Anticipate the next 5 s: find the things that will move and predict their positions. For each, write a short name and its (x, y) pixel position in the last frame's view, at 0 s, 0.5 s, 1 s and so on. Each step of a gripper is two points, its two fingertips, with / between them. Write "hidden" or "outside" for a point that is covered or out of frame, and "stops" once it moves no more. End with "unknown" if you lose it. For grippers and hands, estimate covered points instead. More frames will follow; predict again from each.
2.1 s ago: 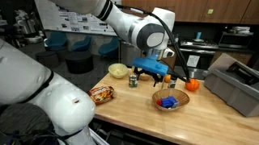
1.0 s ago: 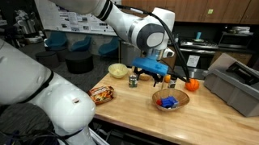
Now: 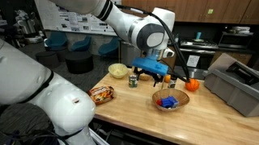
gripper: (154, 86)/(139, 81) (154, 86)/(139, 81) (154, 86)/(139, 81) (154, 86)/(139, 81) (154, 86)/(139, 81) (153, 86)/(138, 81) (153, 84)/(138, 79) (154, 81)/(139, 76) (150, 75)/(137, 70) (150, 71)/(138, 66) (159, 81)/(146, 76)

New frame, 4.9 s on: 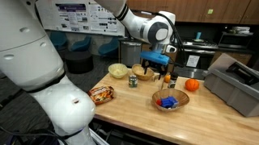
gripper: (158, 79)/(145, 74) (156, 82)/(144, 78) (149, 79)/(138, 75) (155, 81)/(143, 76) (159, 82)/(147, 77) (161, 83)/(149, 79) (168, 77)/(155, 73) (168, 76)/(155, 72) (165, 67)/(152, 65) (166, 66)/(153, 65) (171, 69)/(158, 67)

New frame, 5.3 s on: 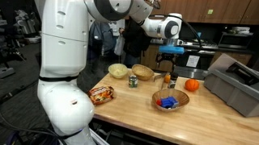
spice bottle with black cap: (173, 81) (173, 81) (175, 82) (174, 81) (175, 81) (175, 82) (177, 82) stops
gripper: (172, 69)/(159, 68) (173, 72)/(160, 70) (176, 75)/(163, 72) (175, 74)/(162, 71) (171, 69)/(159, 67) (172, 70)/(160, 68) (176, 75)/(163, 72) stops

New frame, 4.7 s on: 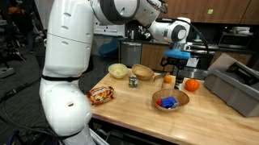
gripper: (176, 75)/(164, 72) (176, 75)/(164, 72) (176, 75)/(164, 72) (179, 74)/(166, 72) (187, 74)/(173, 71) (186, 76)/(172, 72) (183, 79)/(169, 75) (184, 81)/(171, 76) (189, 83)/(175, 78) (189, 84)/(175, 79) (188, 82)/(174, 77)

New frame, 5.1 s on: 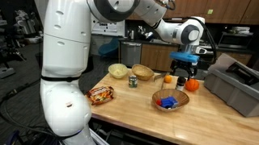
spice bottle with black cap: (180, 84) (180, 84) (179, 83) (178, 83) (182, 82) (188, 77) (187, 70) (176, 63) (161, 57) (152, 60) (147, 65)
gripper: (187, 81)/(174, 76) (185, 82)/(172, 77) (182, 86)/(172, 81) (181, 86)/(174, 83) (186, 82)/(178, 80) (192, 76)/(183, 74) (197, 69)/(188, 68) (172, 61)/(165, 61) (163, 53)/(157, 55) (155, 58)/(149, 59) (150, 64)/(144, 65)

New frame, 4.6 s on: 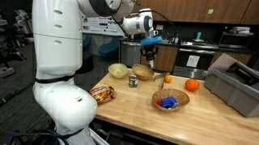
spice bottle with black cap: (150, 61) (147, 67) (145, 69) (146, 69) (146, 69) (147, 69) stops
gripper: (154, 59)/(147, 61) (150, 65)/(143, 66) (149, 68)/(142, 69) (149, 69)/(143, 69) (149, 69)/(143, 69) (150, 69)/(144, 70) (154, 68)/(144, 69) (156, 67)/(145, 68) (157, 66)/(146, 67) stops

